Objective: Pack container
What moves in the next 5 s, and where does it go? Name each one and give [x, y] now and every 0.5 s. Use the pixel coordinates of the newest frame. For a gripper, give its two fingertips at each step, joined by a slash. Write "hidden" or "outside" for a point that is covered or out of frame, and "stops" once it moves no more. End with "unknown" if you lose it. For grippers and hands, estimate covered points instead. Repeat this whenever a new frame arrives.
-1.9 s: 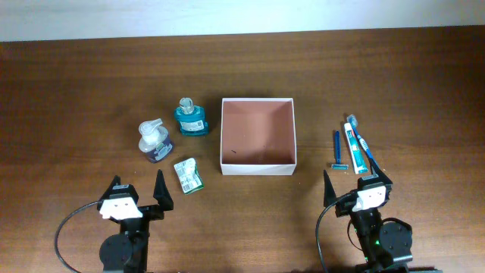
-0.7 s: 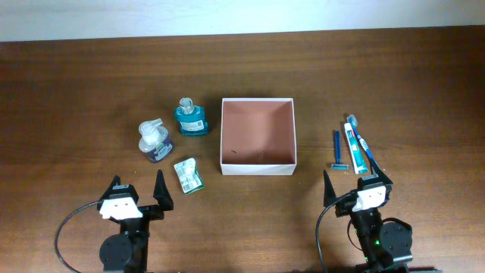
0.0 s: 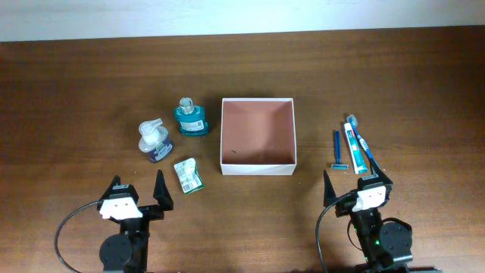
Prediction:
robot's right gripper: [327, 171]/[366, 162] [327, 171]/[366, 162] [327, 171]/[366, 162] [327, 171]/[366, 162] [327, 171]/[366, 162] [327, 171]/[365, 162] [335, 166]/[377, 159] [335, 141]/[377, 135] [330, 125]/[371, 118] [334, 132]/[359, 129] [325, 144]/[345, 144]

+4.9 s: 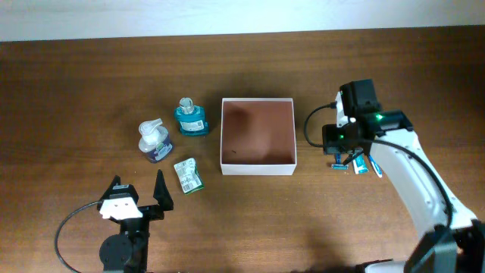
blue razor: [338, 151] [338, 151] [338, 151] [338, 151] [338, 151] [338, 151] [338, 151] [338, 151] [338, 151] [344, 130] [320, 113]
robot's right gripper: [326, 143]/[347, 142] [325, 147]/[343, 147] [336, 146]/[352, 146] [333, 140]/[346, 139] [333, 135]/[345, 135] [331, 145]/[343, 146] [329, 149]/[341, 149] [333, 152]/[337, 152] [336, 152]/[336, 152] [341, 139]/[342, 139] [319, 106]/[319, 106]

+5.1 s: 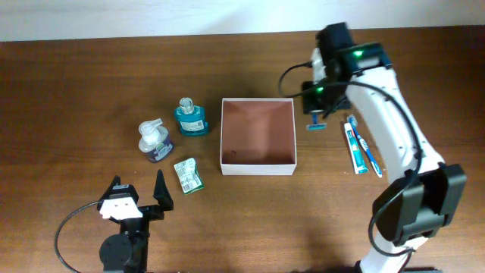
blue razor: [314, 110] [268, 118] [262, 128] [265, 131] [269, 131] [269, 133] [271, 136] [274, 136] [277, 134] stops
robot's right gripper: [309, 110]/[309, 110] [263, 116]/[263, 116] [257, 127]/[257, 127] [265, 132]/[265, 132] [270, 133]/[270, 133] [268, 133]/[268, 133] [269, 136]/[270, 136] [276, 135]/[276, 135] [278, 131]/[279, 131] stops

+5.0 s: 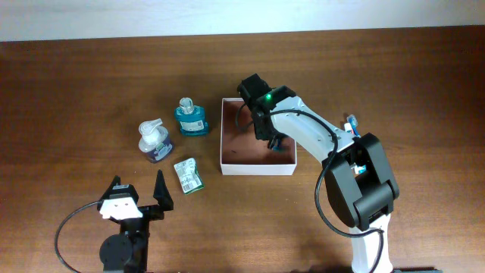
robot's right gripper: [275, 131]/[282, 130] [277, 130]/[284, 129] [265, 119]/[265, 119] [260, 140]/[260, 140] [264, 144]/[265, 144] [267, 144]/[267, 144] [258, 114]/[258, 114] [356, 84]/[357, 84] [365, 105]/[374, 105] [349, 133]/[358, 133] [343, 146]/[352, 146]

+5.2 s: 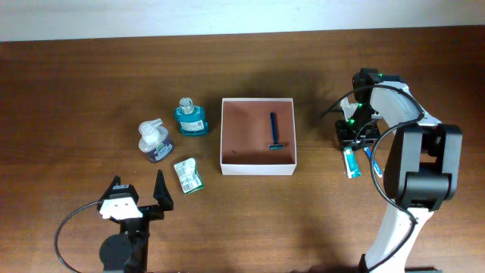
teal and white toothpaste tube: [349, 153] [349, 153] [348, 148] [339, 122] [311, 98] [290, 97] [287, 117] [276, 129] [277, 131] [279, 135] [281, 138]
robot's right gripper: [342, 150]/[351, 149] [344, 149]/[348, 149] [344, 150]/[344, 150] [335, 113]/[335, 113] [305, 85]/[305, 85] [279, 91]/[280, 91] [283, 112]/[283, 112] [271, 123]/[272, 123] [273, 123]/[274, 123] [276, 132]/[277, 132] [277, 133]/[277, 133]

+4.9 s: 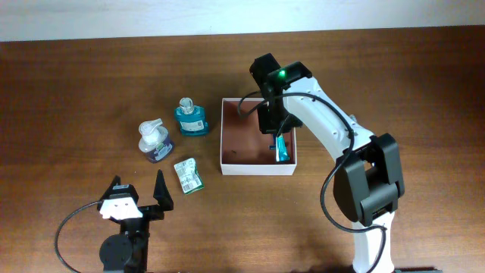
robot's right gripper: [276, 131]/[277, 131] [275, 135]/[279, 134] [276, 123]/[281, 123] [339, 97]/[345, 97] [376, 93]/[390, 93] [360, 113]/[374, 111] [361, 139]/[373, 138] [353, 150]/[361, 149] [354, 149]/[359, 148] [354, 146]/[359, 145] [353, 144]/[359, 144]

